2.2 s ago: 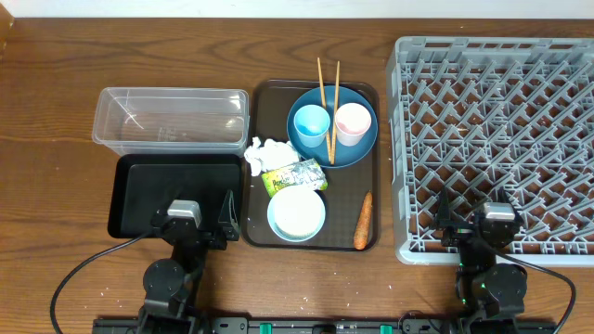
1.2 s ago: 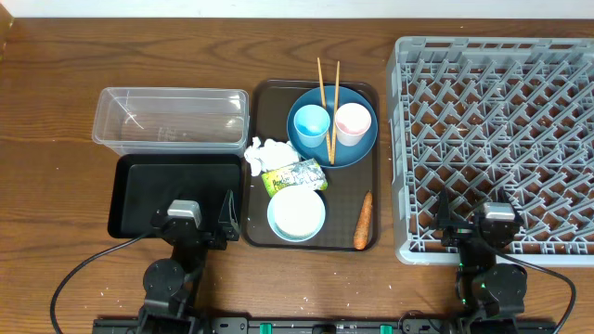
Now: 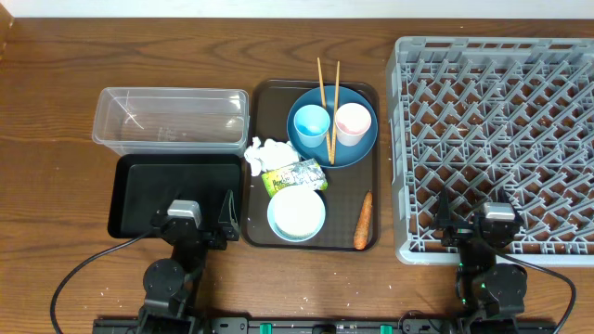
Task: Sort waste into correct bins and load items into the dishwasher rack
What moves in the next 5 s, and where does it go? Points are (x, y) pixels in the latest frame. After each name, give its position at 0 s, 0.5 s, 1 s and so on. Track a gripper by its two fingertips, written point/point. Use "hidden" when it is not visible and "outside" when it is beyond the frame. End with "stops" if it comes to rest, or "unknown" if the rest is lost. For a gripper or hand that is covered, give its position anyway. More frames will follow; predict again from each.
robot's left gripper: (181, 190)/(228, 192) (182, 190)/(228, 192) (181, 190)/(228, 192) (185, 190)/(231, 194) (175, 206)/(224, 212) (191, 200)/(241, 209) (218, 176)/(263, 173) (246, 174)/(273, 172) (297, 179)/(325, 187) (301, 180)/(332, 191) (305, 185)/(327, 192)

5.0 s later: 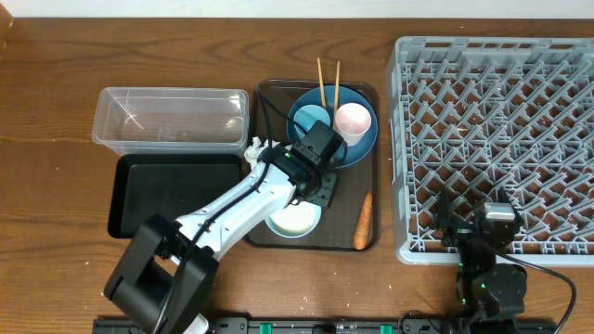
green and silver wrapper: hidden (310, 179) (313, 172) (315, 163) hidden hidden hidden hidden hidden (175, 119) hidden
robot's left gripper: (305, 185)/(327, 192) (312, 187)/(321, 189) (316, 187)/(317, 187) (303, 153)/(304, 153) (243, 124)/(244, 124) (187, 118)/(188, 117) (185, 120)/(186, 119) (185, 120)/(186, 119) (194, 120)/(195, 120) (195, 119)/(196, 118) (186, 123)/(208, 119)

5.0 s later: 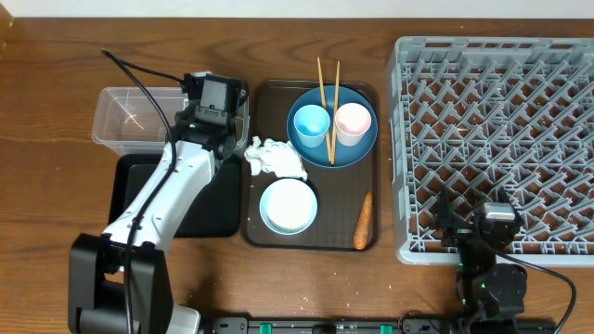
robot's left gripper: (186, 123)/(208, 119) (203, 122)/(225, 120) (240, 138)/(259, 138) (260, 149)/(277, 150) (261, 150)/(283, 151) (266, 156)/(285, 157) stops

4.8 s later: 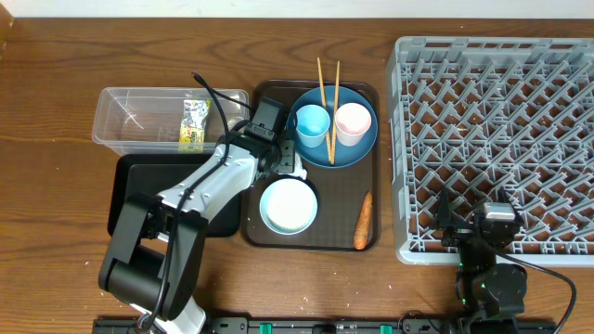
larger crumpled white napkin: (280, 162) (282, 163) (280, 160) (276, 156) hidden hidden hidden (211, 134) stops
robot's left gripper: (267, 156)/(287, 157) (276, 157)/(278, 157) (277, 154)/(278, 154) (267, 129)/(268, 129) (208, 108)/(210, 108) (197, 117)/(198, 117) (194, 122)/(215, 114) (229, 123)/(251, 121) (260, 147)/(283, 149) (260, 155)/(281, 154) (252, 154)/(273, 153)

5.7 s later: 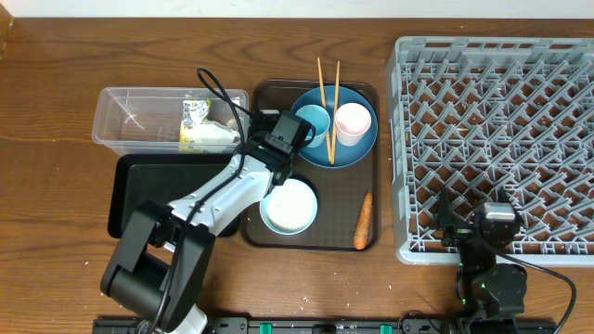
robot's left gripper: (249, 155)/(269, 155) (249, 156)/(269, 155) (250, 156)/(270, 155) (251, 157)/(271, 156) (259, 156)/(264, 156) (261, 149)/(262, 149) (244, 121)/(245, 121) (188, 117)/(189, 116) (170, 123)/(173, 121) (167, 131)/(184, 120) (226, 124)/(249, 118)

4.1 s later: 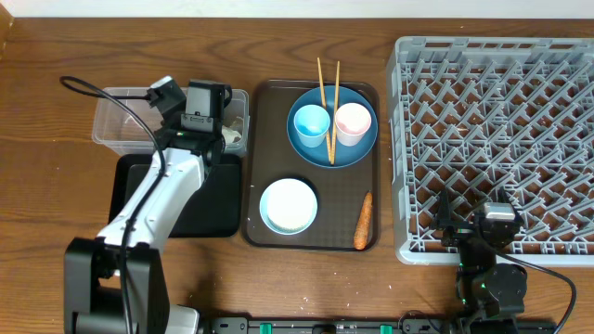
robot's left gripper: (171, 125)/(175, 122) (169, 130)/(187, 119) (239, 138)/(263, 135) (272, 194)/(314, 200) (273, 196)/(317, 202) (273, 196)/(318, 202) (283, 208)/(327, 211) (298, 215)/(339, 220) (310, 218)/(329, 222) (308, 214)/(324, 216) (310, 214)/(317, 215)

